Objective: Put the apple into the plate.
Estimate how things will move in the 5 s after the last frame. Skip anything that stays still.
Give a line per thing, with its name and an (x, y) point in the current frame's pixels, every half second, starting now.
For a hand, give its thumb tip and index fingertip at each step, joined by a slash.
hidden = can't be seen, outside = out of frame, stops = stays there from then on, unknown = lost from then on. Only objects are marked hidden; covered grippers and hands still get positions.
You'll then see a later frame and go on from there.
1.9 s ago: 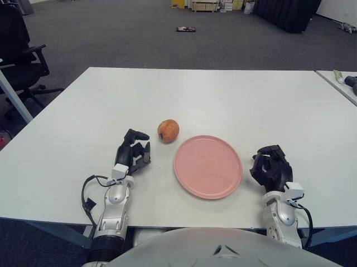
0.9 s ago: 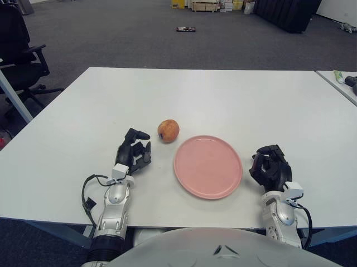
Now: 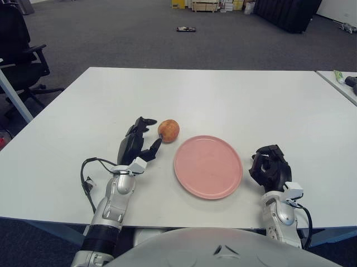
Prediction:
red-orange apple: (168, 131) (168, 131) (168, 131) (169, 130) (168, 127) (166, 123) stops
left robot hand: (161, 139)/(156, 121) (172, 145)/(157, 107) (175, 147)/(161, 105) (177, 144)/(164, 103) (177, 140)/(167, 102) (175, 134)/(168, 106) (174, 132)/(172, 110) (174, 133)/(174, 111) (174, 133)/(175, 112) stops

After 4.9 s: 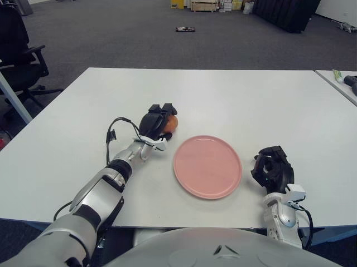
red-orange apple: (167, 123) (167, 123) (166, 125) (166, 125) (167, 126) (174, 127) (187, 142) (199, 161) (207, 171) (211, 172) (211, 169)
left robot hand: (171, 134)/(177, 113) (171, 134)/(176, 113) (170, 135)/(176, 115) (170, 136)/(177, 116) (170, 138)/(177, 118) (177, 141)/(184, 120) (188, 157)/(198, 136) (196, 175)/(211, 157) (201, 184)/(221, 172) (204, 184)/(225, 174) (205, 181)/(226, 172)

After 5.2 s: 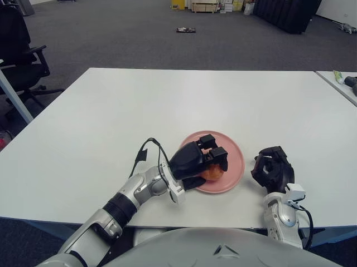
red-orange apple: (211, 168) (214, 165) (213, 160) (210, 156) stops
left robot hand: (205, 180)/(226, 171) (210, 181)/(229, 162) (209, 179)/(228, 146) (206, 170)/(219, 127) (200, 156)/(205, 112) (187, 139)/(183, 101) (171, 128)/(168, 110) (169, 131)/(166, 118) (166, 135)/(165, 126) (164, 138)/(163, 133) (163, 140)/(162, 134)

